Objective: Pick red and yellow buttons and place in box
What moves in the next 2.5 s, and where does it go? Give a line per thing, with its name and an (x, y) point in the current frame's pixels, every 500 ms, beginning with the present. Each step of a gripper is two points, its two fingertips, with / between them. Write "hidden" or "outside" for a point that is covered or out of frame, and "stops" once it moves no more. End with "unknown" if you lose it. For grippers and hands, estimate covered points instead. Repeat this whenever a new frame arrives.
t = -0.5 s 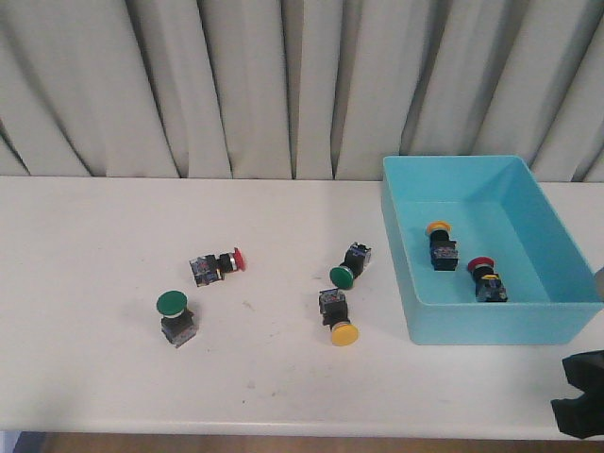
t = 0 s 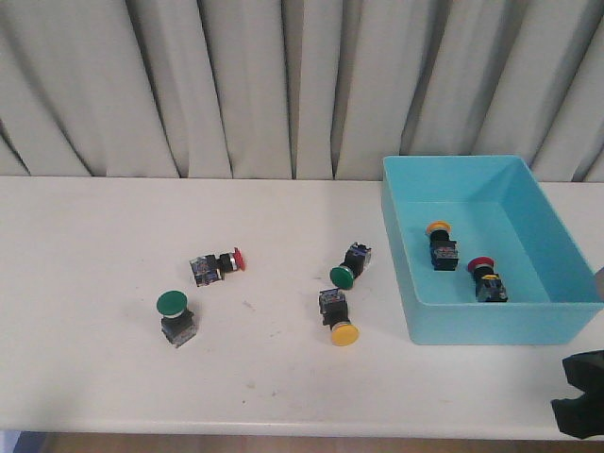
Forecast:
robot's right gripper: (577, 374)/(577, 374) (577, 374)/(577, 374) outside outside outside outside

